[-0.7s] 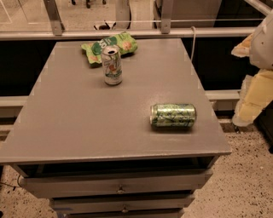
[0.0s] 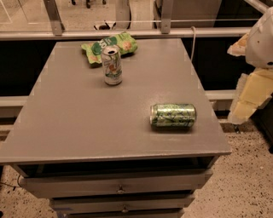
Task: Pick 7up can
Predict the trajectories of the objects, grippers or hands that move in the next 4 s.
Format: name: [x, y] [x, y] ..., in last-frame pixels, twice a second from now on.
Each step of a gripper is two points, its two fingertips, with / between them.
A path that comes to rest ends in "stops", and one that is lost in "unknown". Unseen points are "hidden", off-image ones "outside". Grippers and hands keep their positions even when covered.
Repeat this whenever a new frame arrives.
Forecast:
silver 7up can: [112, 66] [112, 66] [112, 66] [112, 66] [112, 66] [112, 66] [112, 66] [113, 59] [113, 53]
robot gripper: [234, 120]/[229, 51] [203, 103]/[204, 45] [171, 86]/[180, 39] [145, 83]/[155, 43] [127, 84]/[139, 47] [115, 82]/[126, 51] [107, 75]/[114, 57] [107, 67]/[113, 53] [108, 59]/[112, 48]

